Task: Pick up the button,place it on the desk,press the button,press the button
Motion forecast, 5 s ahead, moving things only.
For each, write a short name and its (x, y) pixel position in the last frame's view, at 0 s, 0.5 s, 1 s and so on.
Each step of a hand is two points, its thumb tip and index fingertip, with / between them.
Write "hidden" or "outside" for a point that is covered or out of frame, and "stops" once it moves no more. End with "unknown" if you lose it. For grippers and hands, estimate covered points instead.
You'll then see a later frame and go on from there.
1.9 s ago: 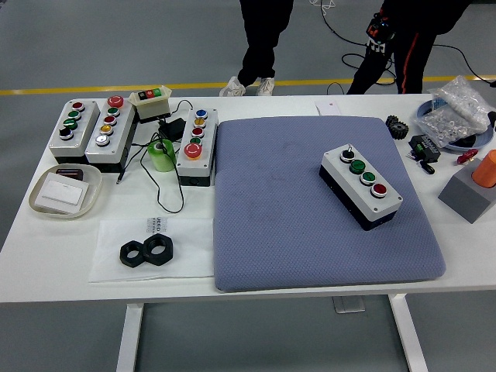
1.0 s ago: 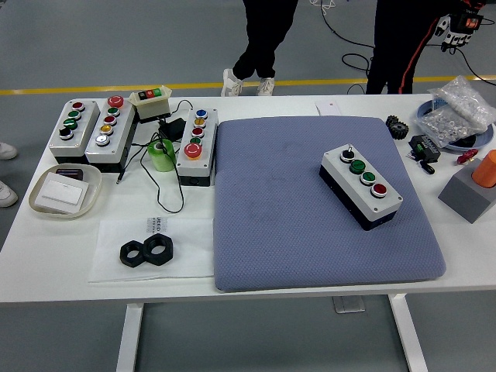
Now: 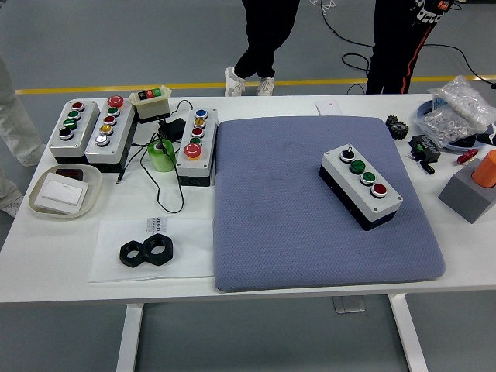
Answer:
white five-fingered robot hand: (477, 137)/(494, 87) (472, 137)/(490, 85) (451, 133)/(465, 82) (419, 138)/(424, 93) (398, 143)/(396, 106) (388, 147)/(388, 113) (378, 164)/(380, 130) (360, 174)/(360, 138) (354, 174)/(357, 138) (354, 173)/(360, 130) (355, 169)/(364, 124)
human hand with watch on the right: outside outside outside outside outside outside outside outside (132, 66)/(156, 67) (297, 153)/(342, 141) (322, 176)/(355, 146)

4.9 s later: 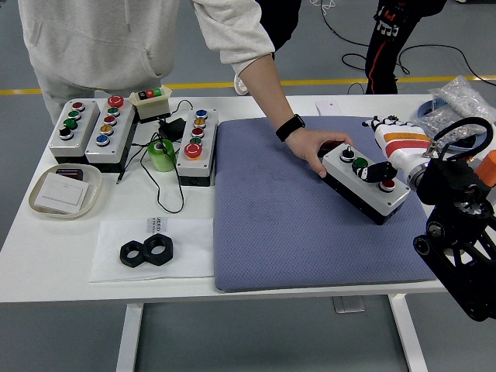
grey four-button control box: (365, 183) (370, 184) (370, 184) (370, 184) (370, 184) (370, 184) (370, 185) (371, 186) (372, 187) (376, 180) (370, 176)
white five-fingered robot hand: (354, 168)/(363, 124) (360, 170)/(371, 126) (358, 180)/(367, 136) (358, 184)/(368, 141) (359, 187)/(367, 145) (360, 193)/(365, 152) (359, 196)/(365, 154) (359, 199)/(365, 157) (360, 200)/(367, 157) (363, 194)/(370, 150) (359, 191)/(363, 145)

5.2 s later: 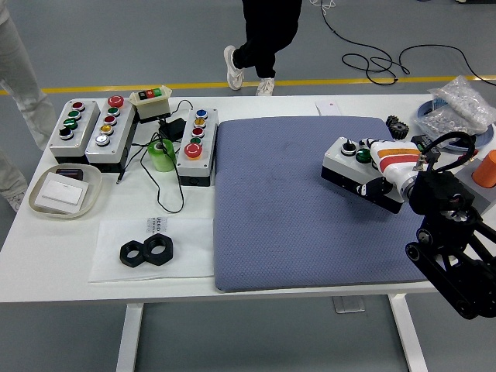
grey four-button control box: (367, 174) (356, 164) (340, 174) (317, 192) (312, 208) (306, 223) (305, 215) (307, 209) (308, 212) (311, 212) (313, 219)
white five-fingered robot hand: (357, 190)/(360, 143) (348, 183)/(346, 133) (334, 193)/(327, 143) (315, 212)/(301, 161) (312, 228)/(291, 179) (309, 243)/(281, 195) (308, 234)/(279, 188) (311, 228)/(282, 183) (312, 232)/(283, 186) (314, 231)/(285, 186) (317, 237)/(287, 193)

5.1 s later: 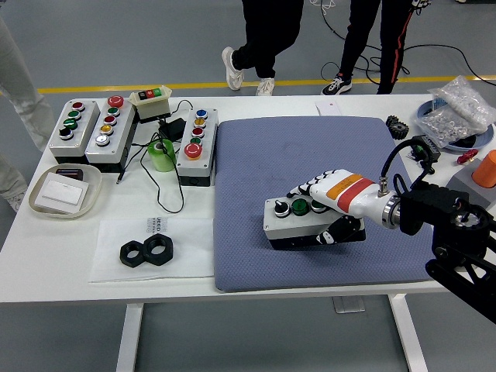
white five-fingered robot hand: (318, 238)/(288, 195) (322, 238)/(291, 200) (326, 241)/(292, 200) (323, 242)/(288, 194) (340, 211)/(306, 157) (390, 151)/(356, 107) (450, 84)/(417, 63) (477, 118)/(462, 119) (460, 135)/(439, 133) (417, 165)/(397, 165) (388, 190)/(369, 189)

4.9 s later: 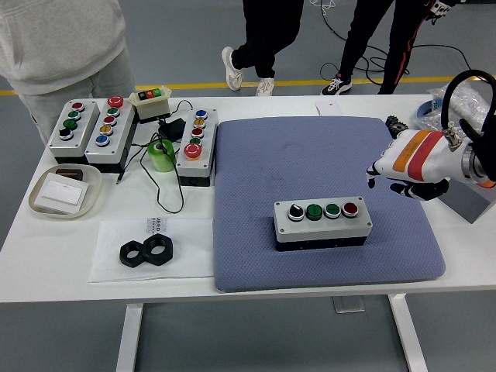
white five-fingered robot hand: (391, 187)/(371, 186) (377, 202)/(358, 202) (369, 205)/(350, 205) (365, 209)/(347, 206) stops
human hand with bead bracelet on the left: outside outside outside outside outside outside outside outside (3, 79)/(12, 77) (161, 80)/(178, 84) (252, 166)/(273, 179)

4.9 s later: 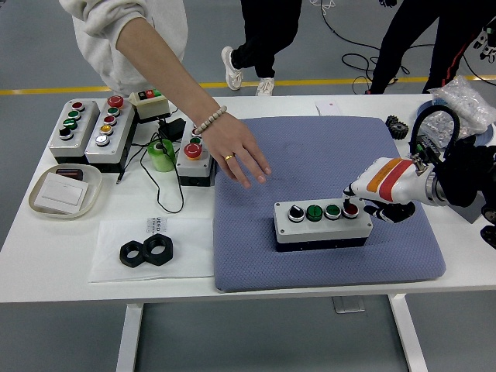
white five-fingered robot hand: (364, 208)/(346, 207) (358, 210)/(339, 208) (360, 206)/(343, 206) (355, 208)/(337, 207) (362, 205)/(345, 204) (367, 204)/(350, 204) (363, 207)/(347, 207) (359, 212)/(344, 210) (356, 214)/(343, 212) (357, 213)/(343, 211) (360, 210)/(345, 208)
human hand with bead bracelet on the left: (250, 160)/(270, 173) (263, 188)/(284, 202) stops

